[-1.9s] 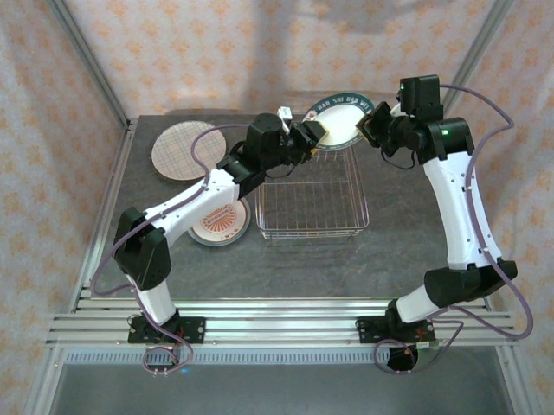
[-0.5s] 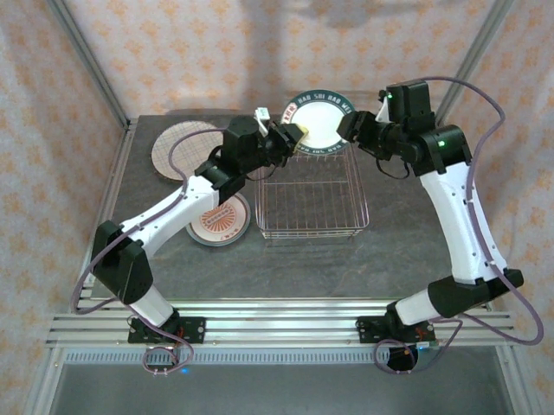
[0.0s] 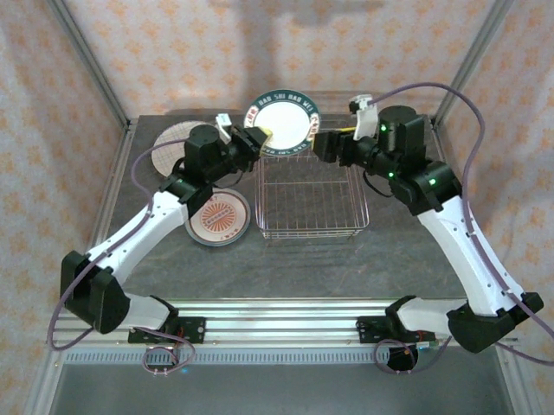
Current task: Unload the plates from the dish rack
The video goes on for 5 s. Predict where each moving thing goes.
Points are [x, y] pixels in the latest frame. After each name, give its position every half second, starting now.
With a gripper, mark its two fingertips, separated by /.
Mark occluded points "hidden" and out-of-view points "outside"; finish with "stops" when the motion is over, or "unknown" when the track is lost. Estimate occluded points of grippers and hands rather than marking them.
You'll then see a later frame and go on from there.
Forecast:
white plate with green lettered rim: [282, 123] [246, 141] [226, 171] [214, 197] [215, 210] [216, 213] [217, 213] [217, 213] [217, 213] stops
robot's left gripper: [269, 135]/[269, 133] [234, 154]/[234, 152] [208, 187]/[208, 185] [204, 209]/[205, 208] [207, 222]/[207, 220] [207, 224]/[207, 221] [208, 223]/[209, 220] [210, 223]/[211, 220] [211, 223]/[212, 219] [210, 228]/[213, 218] [209, 231]/[214, 219]
robot's right gripper: [315, 137]/[335, 133] [286, 152]/[304, 136] [274, 163]/[291, 144] [272, 170]/[288, 151] [271, 173]/[286, 154] stops

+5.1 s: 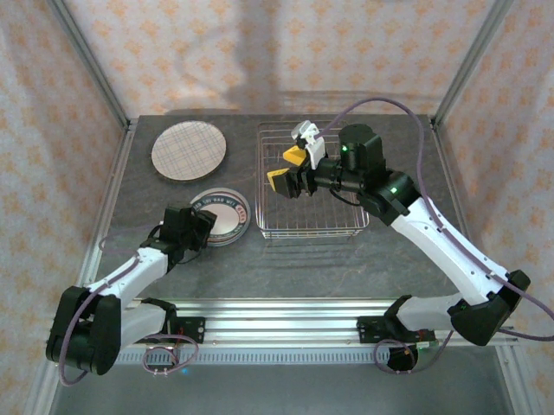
robot's left gripper: [209, 231]/[214, 218] [208, 238]/[216, 221] [208, 238]/[218, 221] [207, 239]/[218, 221] [206, 240]/[218, 222] [206, 241]/[217, 224] [198, 237]/[214, 214] [147, 201]/[169, 173] [122, 229]/[152, 211] [142, 213]/[171, 200] [154, 202]/[183, 194]
robot's right gripper: [269, 175]/[284, 157] [269, 175]/[284, 157] [269, 175]/[284, 157] [269, 175]/[284, 157] [268, 175]/[283, 158] [268, 174]/[283, 157] [271, 170]/[287, 154] [374, 133]/[409, 148] [395, 201]/[427, 213] [377, 194]/[406, 202] [381, 192]/[410, 201]

